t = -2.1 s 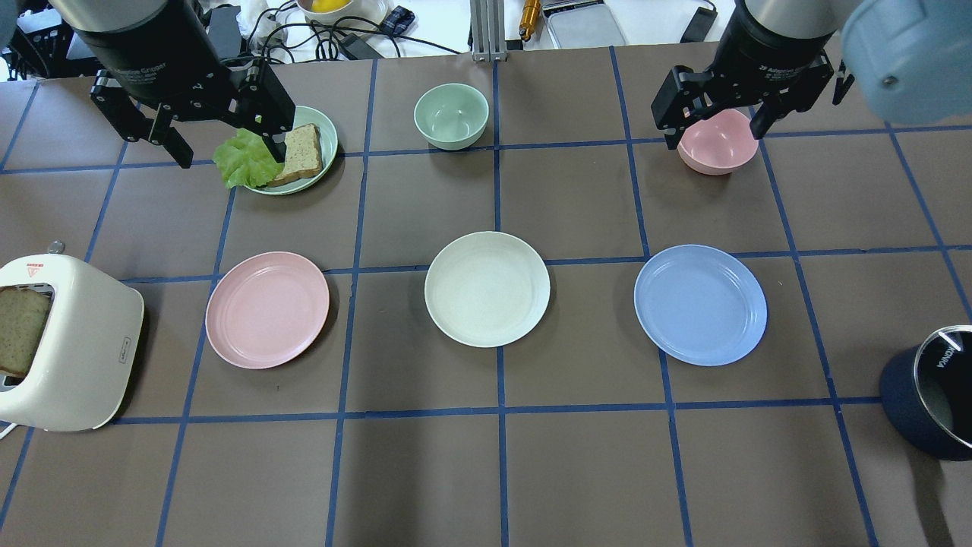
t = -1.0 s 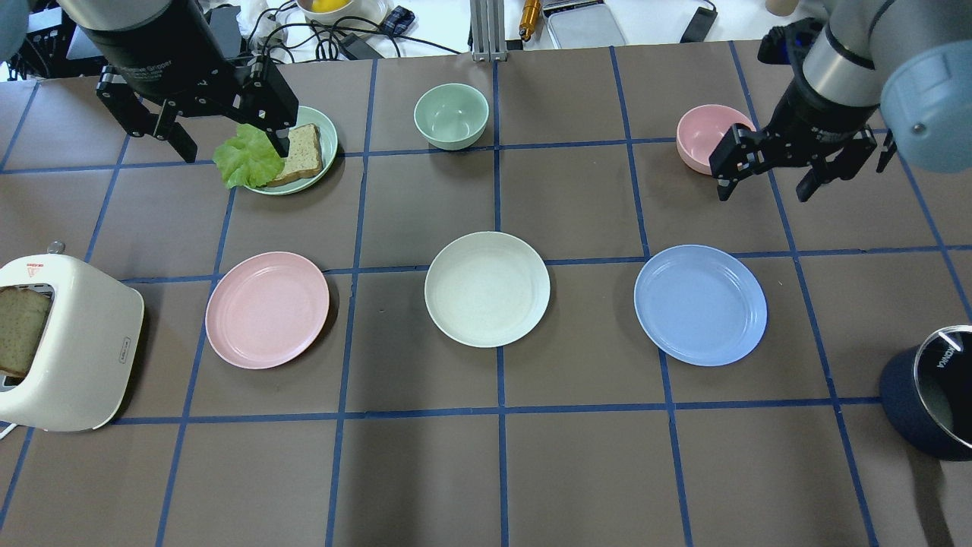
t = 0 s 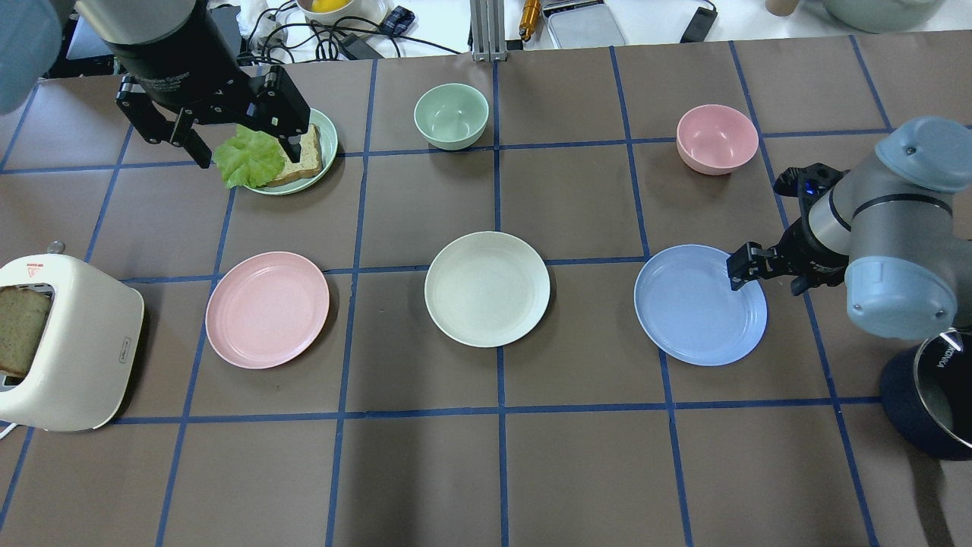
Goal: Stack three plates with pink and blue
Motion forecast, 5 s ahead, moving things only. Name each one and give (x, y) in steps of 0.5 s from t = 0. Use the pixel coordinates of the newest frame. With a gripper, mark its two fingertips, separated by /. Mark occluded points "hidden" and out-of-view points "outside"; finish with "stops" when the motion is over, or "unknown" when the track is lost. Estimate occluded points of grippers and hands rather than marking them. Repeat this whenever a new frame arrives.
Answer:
robot's left gripper: (214, 163)/(296, 158) (237, 167)/(316, 163) (274, 191)/(349, 190) (288, 229)/(358, 229) (282, 266)/(348, 263) (282, 280)/(343, 277) (289, 295)/(343, 293) (308, 298)/(344, 296) (316, 302)/(345, 301) (319, 306)/(329, 306) (309, 304)/(311, 304)
robot's right gripper: (734, 288)/(788, 293) (735, 297)/(784, 302) (734, 303)/(776, 308) (736, 308)/(773, 312) (744, 310)/(768, 313) (749, 310)/(752, 310) (749, 308)/(752, 308) (756, 294)/(759, 294) (758, 291)/(761, 291) stops

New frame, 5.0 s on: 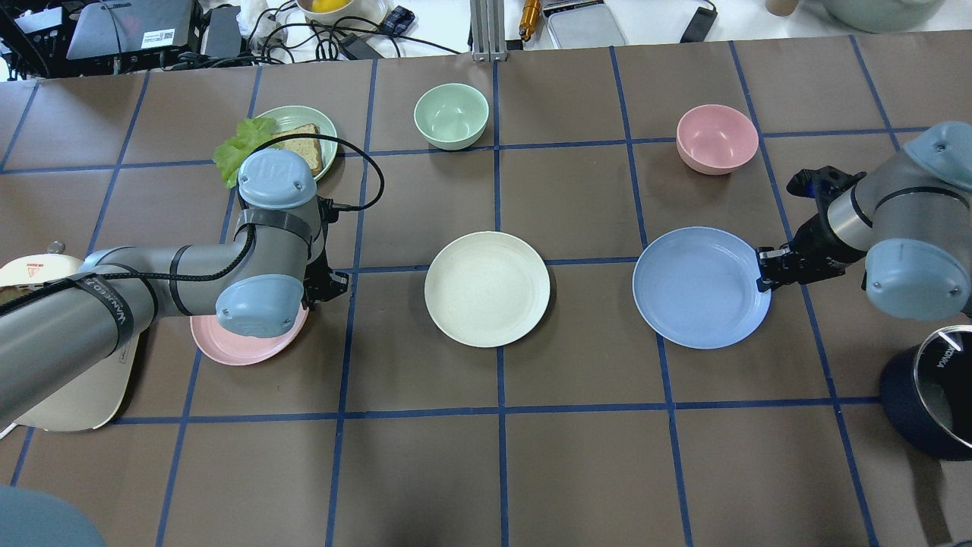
pink plate: (251, 307) (256, 286) (280, 263) (352, 250) (420, 254) (471, 268) (477, 280) stops
blue plate: (702, 287) (709, 273) stops
robot's left gripper: (309, 305)/(311, 305) (314, 286)/(316, 286) (355, 261)/(357, 261) (423, 256)/(426, 256) (485, 262)/(488, 263) (530, 272)/(532, 273) (538, 285)/(541, 285) stops
robot's right gripper: (760, 287)/(763, 288) (770, 271)/(773, 272) stops

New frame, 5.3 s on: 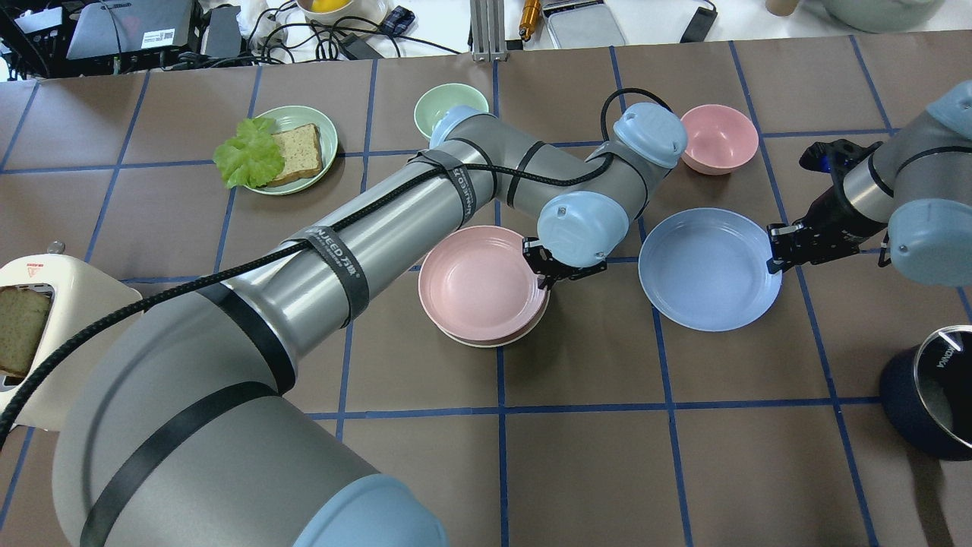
blue plate: (709, 269) (694, 266) (678, 264) (663, 261) (607, 245) (559, 238) (534, 255) (508, 272) (492, 285) stops
robot's left gripper: (540, 283)/(543, 283) (536, 278)/(552, 280) (513, 246)/(569, 253) (454, 195)/(518, 204) (349, 182)/(422, 194) (275, 203)/(351, 216) (223, 195)/(303, 206) (205, 187)/(290, 195) (197, 188)/(283, 195) (184, 187)/(270, 193) (183, 190)/(269, 195)
robot's right gripper: (771, 269)/(773, 269) (770, 269)/(773, 270) (764, 266)/(767, 267) (726, 266)/(729, 267) (678, 255)/(681, 256) (609, 251)/(612, 252) (557, 279)/(560, 279) (559, 282)/(562, 283) (548, 293)/(551, 294) (538, 272)/(568, 278) (590, 171)/(649, 173)

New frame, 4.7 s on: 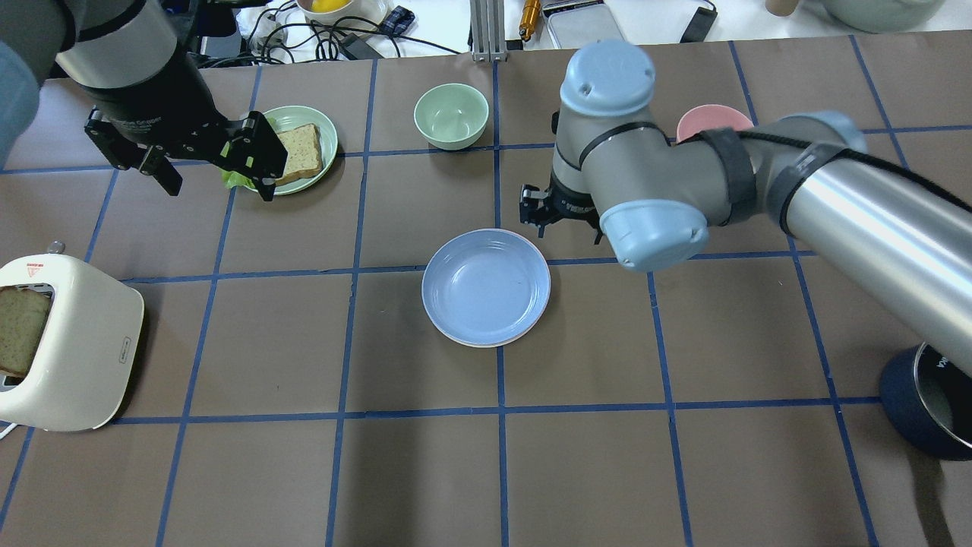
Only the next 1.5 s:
robot's left gripper: (183, 189)/(268, 194) (183, 191)/(269, 195) (184, 187)/(268, 195) (208, 184)/(290, 189)
robot's right gripper: (547, 232)/(594, 238) (615, 141)/(677, 140) (649, 109)/(724, 109) (653, 130)/(731, 129)

